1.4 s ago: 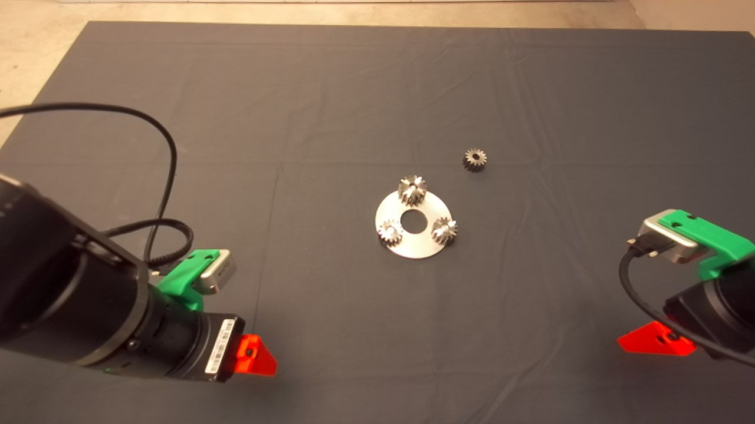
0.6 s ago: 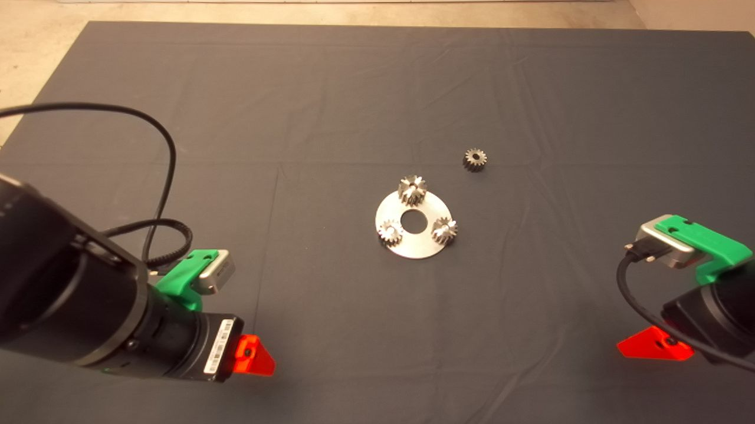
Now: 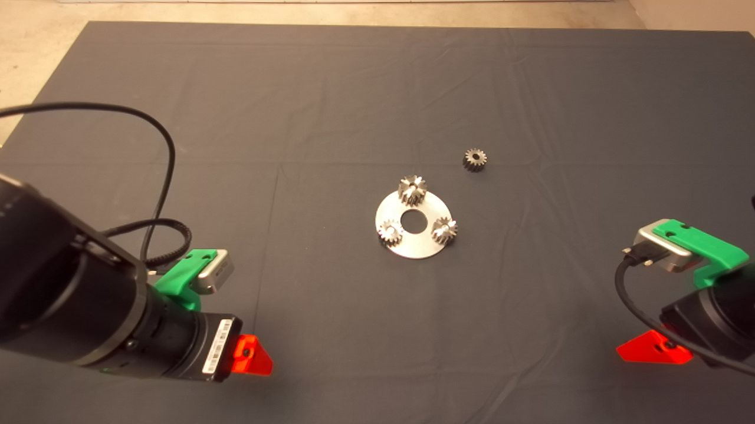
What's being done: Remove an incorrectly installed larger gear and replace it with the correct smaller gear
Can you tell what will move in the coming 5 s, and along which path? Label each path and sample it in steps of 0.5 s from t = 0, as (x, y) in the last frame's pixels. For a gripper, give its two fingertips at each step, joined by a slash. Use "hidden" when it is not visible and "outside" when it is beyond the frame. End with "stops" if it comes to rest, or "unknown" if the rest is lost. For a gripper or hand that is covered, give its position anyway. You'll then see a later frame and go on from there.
robot's right gripper: (629, 354)/(689, 323) (586, 301)/(643, 275) (500, 230)/(550, 208) (439, 226)/(481, 203) (426, 216)/(466, 191) (409, 217)/(447, 190) (411, 210)/(449, 185) (397, 215)/(434, 193) (396, 207)/(434, 185) (392, 192)/(430, 174) (387, 192)/(424, 174)

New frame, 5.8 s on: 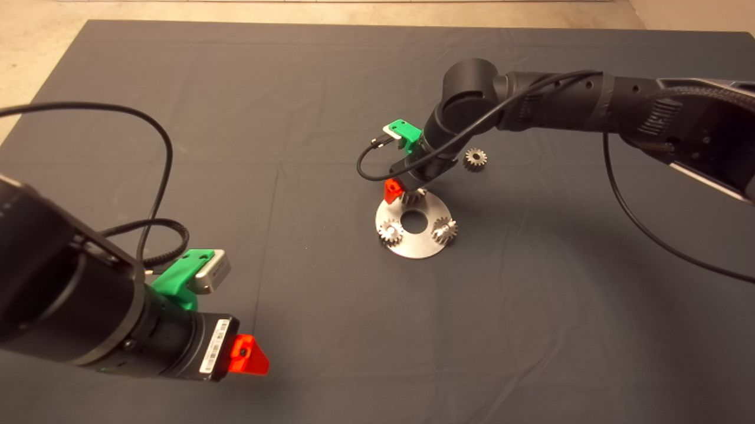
robot's right gripper: (389, 201)/(425, 178) (395, 202)/(430, 179) (401, 201)/(432, 180) stops

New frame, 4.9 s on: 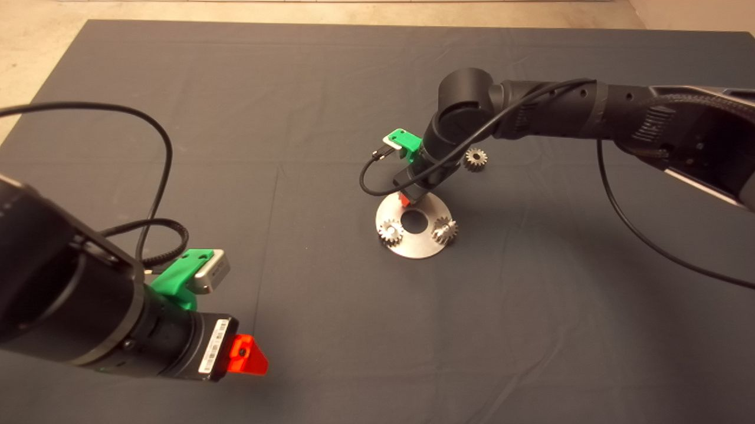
large metal gear: (412, 190) (412, 188) (414, 175) (446, 180) (479, 186) (512, 198) (527, 217) (526, 232) (523, 241) (520, 249) (519, 246)
robot's right gripper: (404, 202)/(420, 190) (404, 199)/(420, 186) (411, 184)/(427, 171) (445, 191)/(461, 178) (480, 200)/(496, 186) (507, 209)/(524, 196) (522, 236)/(539, 222) (519, 255)/(536, 243) (517, 261)/(534, 249) stops

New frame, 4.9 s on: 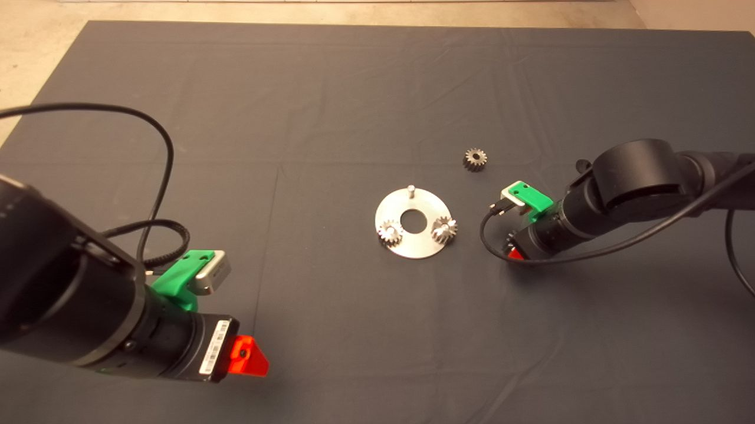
robot's right gripper: (514, 258)/(531, 246) (513, 263)/(530, 251) (512, 262)/(530, 251) (510, 265)/(529, 253) (509, 266)/(530, 251) (511, 280)/(537, 262) (520, 240)/(553, 222) (526, 204)/(568, 188) (509, 193)/(554, 175) (497, 187)/(542, 169) (487, 175)/(529, 158)

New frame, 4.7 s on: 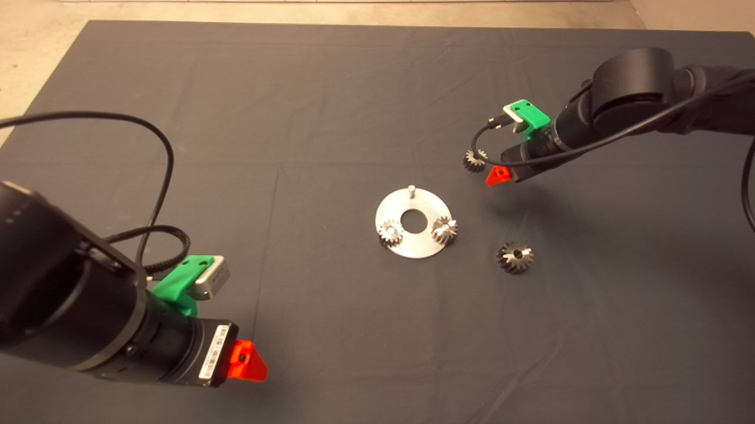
robot's right gripper: (491, 182)/(535, 165) (471, 165)/(512, 150) (449, 160)/(487, 146) (450, 161)/(488, 147) (456, 160)/(494, 146) (452, 169)/(489, 156) (454, 164)/(490, 151) (454, 164)/(489, 152) (455, 165)/(487, 153) (465, 167)/(495, 156) (467, 166)/(494, 157)

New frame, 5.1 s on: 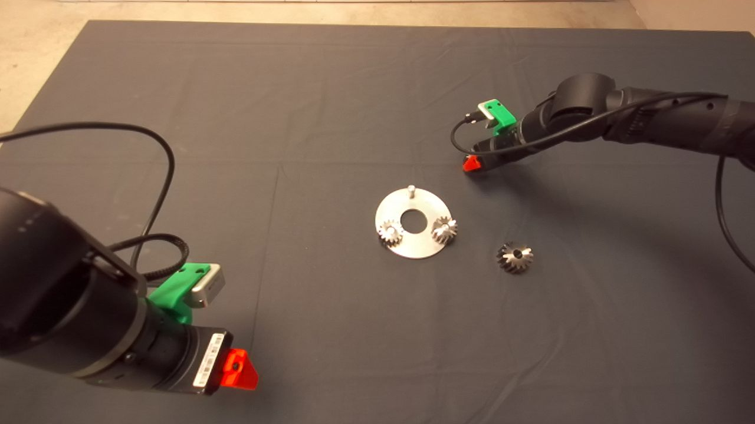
small metal gear: hidden hidden hidden (474, 159) (474, 159) (474, 159) (470, 163) (457, 171) (452, 170) (442, 163) (426, 163)
robot's right gripper: (467, 166)/(493, 157) (466, 164)/(490, 155) (467, 163)/(487, 155) (467, 162)/(484, 156) (467, 162)/(482, 156) (467, 163)/(482, 157) (461, 169)/(475, 163) (446, 178)/(460, 171) (443, 175)/(456, 167) (434, 171)/(447, 163) (418, 167)/(431, 157)

